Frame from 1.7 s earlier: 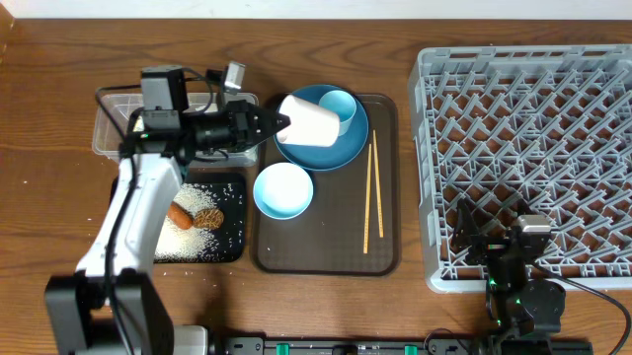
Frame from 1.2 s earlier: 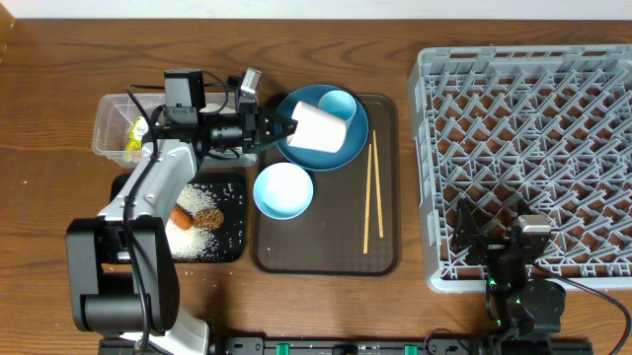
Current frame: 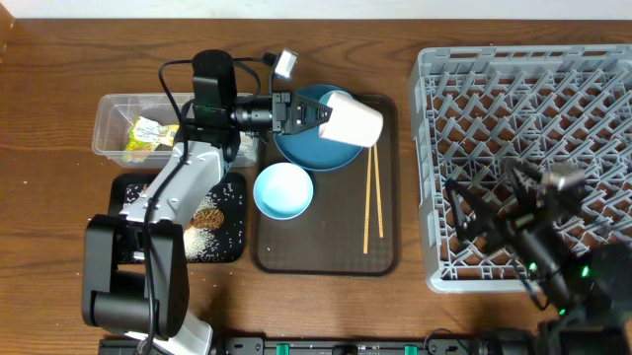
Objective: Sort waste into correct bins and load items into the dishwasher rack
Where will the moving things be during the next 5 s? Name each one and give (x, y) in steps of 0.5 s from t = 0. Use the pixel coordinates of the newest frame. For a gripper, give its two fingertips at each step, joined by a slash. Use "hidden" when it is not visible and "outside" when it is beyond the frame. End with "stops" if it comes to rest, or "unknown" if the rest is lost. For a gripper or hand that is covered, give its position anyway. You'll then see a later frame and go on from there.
pale pink cup: (352, 120) (353, 120) (355, 120) (355, 119) (352, 117) (350, 116) (348, 114) (343, 112) (343, 111) (344, 108) (411, 134)
robot's right gripper: (450, 178)/(498, 159) (420, 150)/(453, 126) (405, 135)/(425, 125) (360, 139)/(377, 122) (361, 136)/(370, 123) (360, 134)/(371, 118) (358, 131)/(366, 118) (356, 129)/(365, 118) (357, 127)/(366, 115) (358, 126)/(367, 114) (393, 124)/(405, 115)

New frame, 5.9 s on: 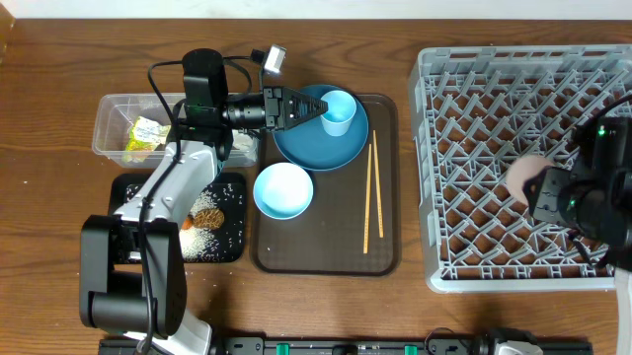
pale pink cup: (531, 179) (552, 208) (554, 216) (554, 218) (556, 218) (559, 218) (558, 219) (557, 221) (553, 225) stops
robot's left gripper: (325, 105)/(327, 103) (325, 105)/(327, 103) (325, 105)/(327, 103) (325, 105)/(327, 103) (325, 105)/(327, 103) (325, 105)/(327, 103) (325, 105)/(327, 103) (325, 105)/(327, 103) (325, 105)/(327, 103) (325, 105)/(327, 103) (313, 111)/(317, 107)
robot's right gripper: (538, 189)/(564, 196) (552, 198)/(576, 208) (560, 202)/(582, 212) (556, 198)/(578, 208) (563, 199)/(584, 210) (565, 198)/(586, 210) (562, 200)/(586, 213) (560, 202)/(586, 215) (556, 202)/(588, 218) (515, 166)/(540, 180) (416, 120)/(443, 120)

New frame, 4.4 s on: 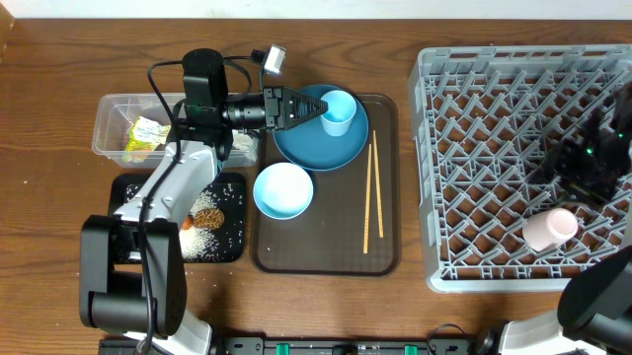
light blue cup: (337, 112) (337, 112) (337, 112) (337, 112) (335, 114) (328, 118) (320, 108) (319, 98) (332, 101) (341, 107) (342, 109)
robot's left gripper: (325, 105)/(327, 103) (319, 111)/(322, 108) (288, 104)/(303, 97) (296, 94)/(315, 89) (310, 105)/(328, 102) (314, 119)/(323, 118) (299, 108)/(299, 108) (303, 88)/(304, 88) (324, 101)/(324, 101) (340, 109)/(340, 109) (340, 109)/(340, 109)
robot's right gripper: (530, 179)/(557, 195) (430, 120)/(455, 121) (409, 125)/(440, 123) (414, 131)/(447, 130) (416, 132)/(449, 131) (416, 133)/(450, 131) (415, 135)/(453, 134) (384, 142)/(413, 131) (382, 137)/(389, 109) (380, 133)/(379, 97) (352, 141)/(349, 102)

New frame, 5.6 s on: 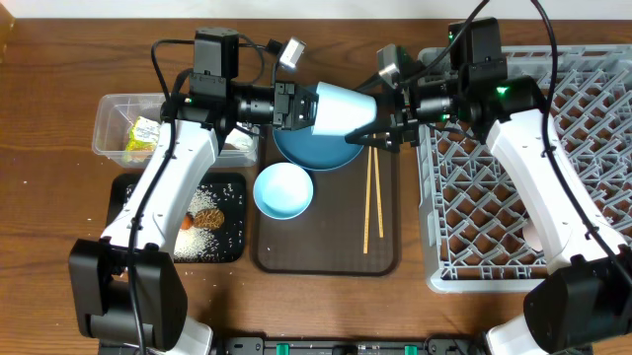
light blue cup: (344, 110) (341, 109) (350, 105) (379, 98) (482, 137) (506, 169) (506, 196) (503, 212) (498, 213) (497, 221) (499, 225)
robot's left gripper: (340, 110)/(340, 110) (338, 109)/(340, 108) (332, 105)/(337, 103) (306, 116)/(315, 113) (303, 116)/(312, 113) (301, 115)/(310, 112) (301, 115)/(310, 112) (298, 115)/(308, 111) (288, 112)/(298, 109) (273, 114)/(284, 111) (273, 114)/(284, 110)
robot's right gripper: (346, 133)/(344, 102) (343, 127)/(342, 104) (343, 121)/(346, 101) (377, 109)/(389, 97) (487, 152)/(513, 151) (512, 183)/(538, 189) (507, 203)/(533, 210) (494, 212)/(518, 219) (491, 212)/(514, 219) (490, 217)/(514, 225) (492, 223)/(516, 230)

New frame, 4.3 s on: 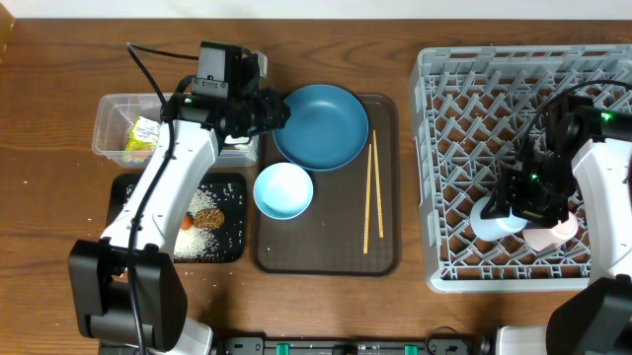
light blue bowl: (283, 190) (283, 190) (283, 190) (283, 190) (283, 190) (283, 190) (283, 190) (283, 190) (285, 191) (290, 190) (290, 170)
robot's left gripper: (276, 114)/(287, 111) (273, 114)/(284, 111) (271, 114)/(286, 110) (271, 114)/(286, 110) (271, 114)/(285, 110) (243, 109)/(259, 105) (238, 166)/(254, 160) (242, 187)/(257, 182) (256, 192)/(271, 190) (262, 193)/(263, 193) (260, 171)/(261, 171)
robot's right gripper: (490, 217)/(513, 224) (492, 223)/(516, 231) (491, 225)/(515, 233) (481, 228)/(517, 241) (480, 223)/(522, 238) (470, 178)/(503, 190) (417, 157)/(447, 155) (409, 157)/(440, 153) (409, 157)/(440, 153) (407, 159)/(448, 153) (399, 151)/(434, 145)

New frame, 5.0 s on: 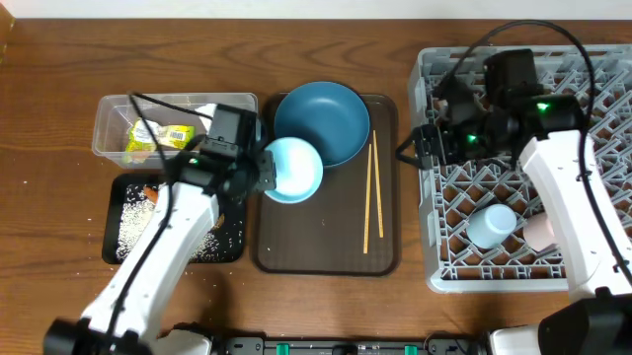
light blue bowl: (290, 170) (302, 169) (308, 169) (309, 169) (320, 166) (363, 147) (389, 139) stops
robot's left gripper: (260, 171)/(261, 171) (277, 167)/(278, 167) (277, 167)/(278, 167) (276, 167)/(279, 167) (266, 166)/(290, 164) (263, 164)/(287, 163) (260, 162)/(285, 160) stops
robot's right gripper: (399, 151)/(434, 145) (335, 149)/(364, 134) (334, 155)/(338, 153) (332, 154)/(332, 154) (341, 147)/(341, 147) (412, 103)/(412, 103) (467, 84)/(467, 84) (392, 102)/(405, 97) (377, 122)/(377, 122) (371, 124)/(371, 124) (371, 115)/(371, 115)

